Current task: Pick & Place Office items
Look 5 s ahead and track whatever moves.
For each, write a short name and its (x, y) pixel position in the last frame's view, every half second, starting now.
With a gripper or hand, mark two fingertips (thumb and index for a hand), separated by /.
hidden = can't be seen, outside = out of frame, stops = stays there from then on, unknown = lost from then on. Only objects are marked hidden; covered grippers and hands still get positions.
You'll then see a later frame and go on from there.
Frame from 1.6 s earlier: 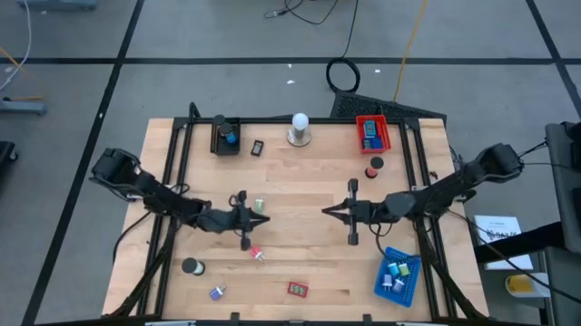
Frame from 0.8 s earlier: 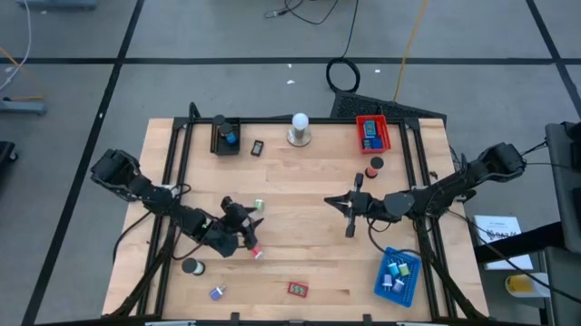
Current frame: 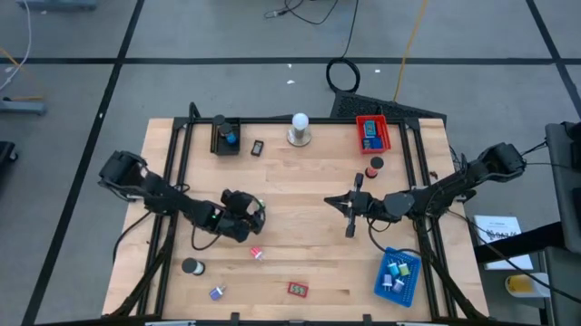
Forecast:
light green thread spool: (259, 206) (271, 211) (283, 216) (295, 221) (305, 225) (312, 228) (312, 227) (312, 227) hidden hidden hidden
robot's left gripper: (255, 196)/(266, 207) (259, 201)/(267, 209) (267, 208)/(272, 218) (300, 216)/(302, 227) (314, 222)/(314, 236) (300, 219)/(300, 233) (282, 220)/(283, 222) (263, 213)/(263, 213) stops
robot's right gripper: (325, 200)/(325, 199) (325, 200)/(325, 199) (325, 200)/(325, 200) (325, 200)/(325, 200) (325, 200)/(325, 200) (324, 202)/(324, 202) (325, 210)/(325, 209) (319, 214)/(319, 213) (311, 232)/(310, 220) (310, 235)/(309, 221) (313, 233)/(312, 226)

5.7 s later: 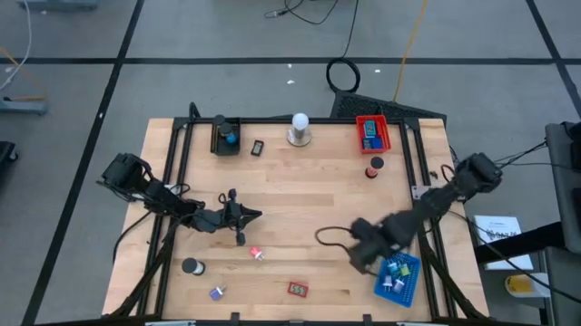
robot's left gripper: (262, 213)/(263, 214) (262, 213)/(263, 214) (262, 213)/(263, 214) (262, 213)/(263, 214) (262, 213)/(263, 214) (262, 213)/(262, 214) (262, 213)/(262, 214) (262, 213)/(262, 214) (262, 215)/(263, 217) (269, 225)/(269, 227) (259, 250)/(259, 252)
robot's right gripper: (368, 250)/(373, 244) (396, 268)/(403, 264) (388, 288)/(394, 283) (387, 291)/(392, 285) (385, 297)/(391, 289) (391, 293)/(396, 284) (389, 291)/(391, 289) (396, 285)/(397, 285) (356, 230)/(356, 230) (324, 210)/(324, 210) (323, 197)/(323, 197)

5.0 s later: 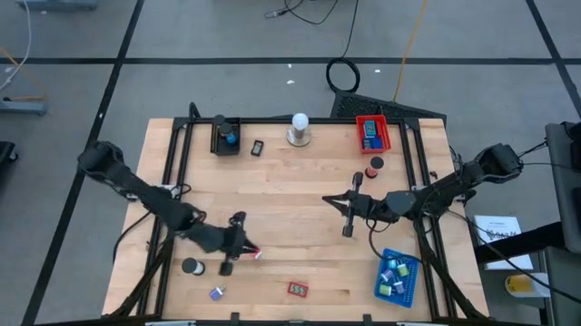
robot's left gripper: (259, 250)/(259, 252) (215, 262)/(215, 266) (192, 260)/(197, 277) (189, 256)/(198, 276) (187, 260)/(193, 275) (186, 258)/(193, 276) (187, 261)/(191, 274) (207, 206)/(212, 218) (213, 167)/(219, 176) (212, 164)/(219, 172) (211, 163)/(222, 174)

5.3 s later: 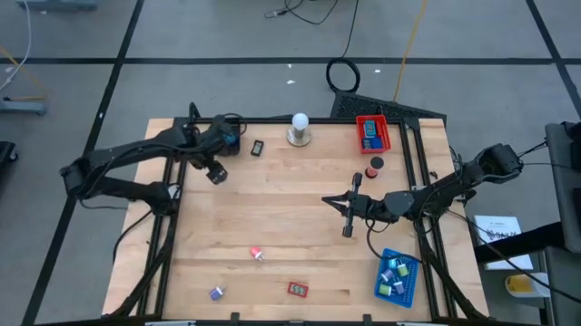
robot's left gripper: (206, 160)/(216, 171) (208, 161)/(219, 173) (210, 160)/(223, 174) (211, 163)/(221, 176) (214, 160)/(221, 169) (206, 135)/(215, 142) (210, 130)/(219, 136) (212, 131)/(221, 137) (212, 129)/(221, 135) (212, 129)/(222, 136) (212, 133)/(221, 140)

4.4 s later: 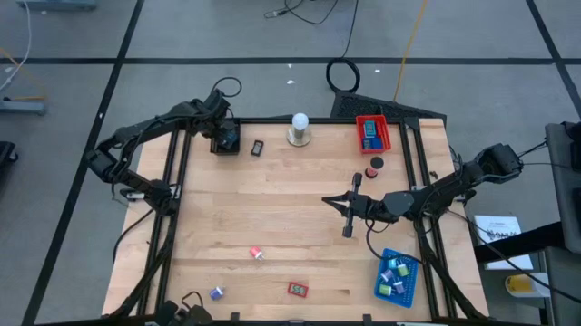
robot's left gripper: (213, 130)/(222, 136) (213, 132)/(222, 138) (212, 130)/(222, 137) (209, 130)/(220, 137) (206, 121)/(219, 131) (229, 134)/(232, 140) (254, 185)/(254, 186) (260, 181)/(261, 182) (264, 157)/(268, 162) (251, 143)/(266, 153) (252, 143)/(265, 151)

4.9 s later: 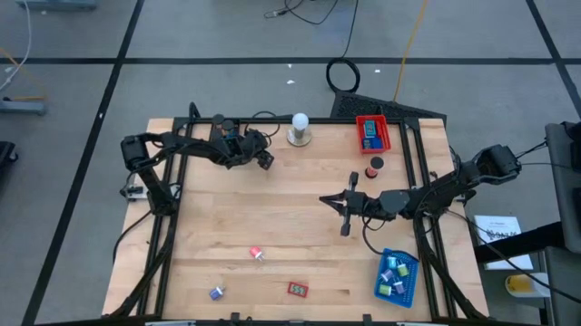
brown spool with black ends: (220, 123) (220, 123) (221, 123) (232, 121) (232, 121) hidden hidden hidden hidden hidden hidden
operator's hand: outside outside outside outside outside outside outside (192, 321)/(182, 315) (201, 314)/(187, 308) (206, 304)/(191, 299) (201, 299)/(189, 292)
robot's left gripper: (252, 143)/(266, 152) (252, 143)/(266, 152) (254, 146)/(267, 154) (261, 150)/(270, 156) (266, 160)/(271, 166) (260, 159)/(267, 171) (233, 129)/(239, 136) (230, 116)/(239, 123) (235, 111)/(245, 121) (231, 111)/(241, 123) (231, 112)/(239, 124)

